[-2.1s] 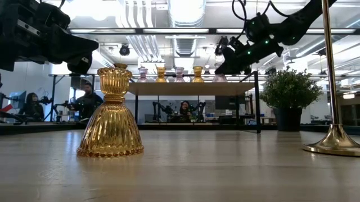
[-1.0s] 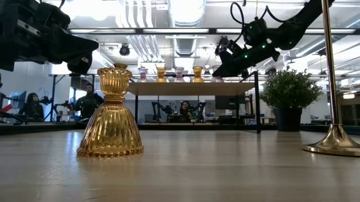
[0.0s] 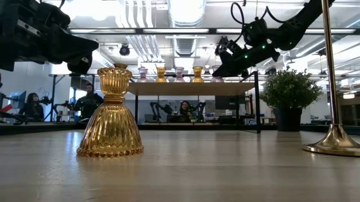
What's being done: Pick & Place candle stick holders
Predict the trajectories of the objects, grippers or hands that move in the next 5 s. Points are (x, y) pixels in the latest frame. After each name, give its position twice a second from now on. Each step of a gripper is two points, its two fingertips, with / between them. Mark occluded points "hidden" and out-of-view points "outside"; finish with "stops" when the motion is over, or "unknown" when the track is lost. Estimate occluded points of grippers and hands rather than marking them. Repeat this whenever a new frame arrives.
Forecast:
robot's right gripper: (213, 75)/(215, 76) (213, 74)/(215, 75) (211, 75)/(213, 76) (211, 75)/(214, 76) (211, 75)/(213, 77) (210, 75)/(215, 77) (213, 71)/(218, 74) (224, 42)/(229, 46) outside outside outside

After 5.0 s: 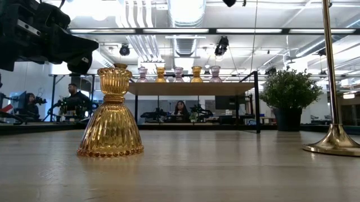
amber glass candlestick holder: (111, 113) (111, 113) (111, 113) (111, 113) (111, 113) (111, 113) (111, 113) (111, 113) (114, 113) (145, 114) (175, 115)
robot's left gripper: (96, 46)/(96, 45) (97, 45)/(96, 45) (102, 7)/(102, 6) outside (105, 1)/(105, 0) (112, 42)/(112, 42) (109, 48)/(109, 48) (106, 59)/(106, 59) (109, 86)/(109, 86) (143, 94)/(143, 94) (173, 99)/(173, 99)

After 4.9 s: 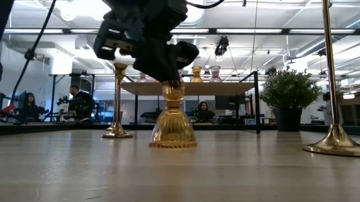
amber glass candlestick holder: (173, 115) (184, 115) (194, 115) (200, 116) stops
robot's left gripper: (171, 97)/(171, 97) (189, 101)/(189, 101) (203, 90)/(203, 90) (223, 13)/(223, 13) outside outside (97, 39)/(97, 39) (95, 60)/(95, 60) (96, 76)/(96, 76) (98, 88)/(98, 88) (100, 85)/(100, 84)
robot's right gripper: outside outside outside outside outside (229, 5)/(229, 5) (233, 46)/(233, 46) (240, 77)/(240, 77) (241, 81)/(241, 81) (250, 89)/(250, 89) (248, 86)/(246, 86)

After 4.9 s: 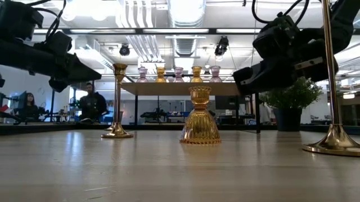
amber glass candlestick holder: (200, 116) (200, 116) (200, 116) (201, 115) (207, 114) (209, 91) (207, 54) (209, 52) (214, 63) (219, 71) (226, 72)
robot's right gripper: (250, 86)/(250, 86) (242, 100)/(229, 104) (213, 98)/(197, 104) (205, 91)/(189, 99) (209, 105)/(200, 108) (207, 81)/(199, 87) (203, 41)/(200, 46) (203, 43)/(206, 46) (208, 62)/(212, 63) (214, 69)/(218, 70) (219, 71)/(223, 72)

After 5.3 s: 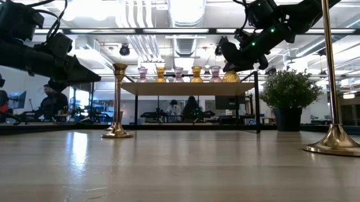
robot's right gripper: (224, 71)/(229, 72) (228, 73)/(233, 74) (230, 74)/(235, 75) (231, 75)/(236, 76) (229, 75)/(236, 76) (227, 73)/(236, 75) (227, 68)/(238, 70) (226, 57)/(238, 60) (218, 12)/(222, 16) (243, 50)/(243, 50) (239, 64)/(239, 64)

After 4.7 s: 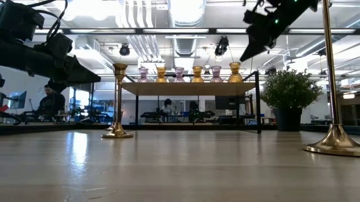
robot's right gripper: (241, 60)/(241, 60) (239, 64)/(239, 64) (234, 70)/(234, 70) (234, 69)/(234, 69) (235, 70)/(235, 70) (234, 69)/(234, 69) (234, 40)/(234, 40) outside outside outside outside

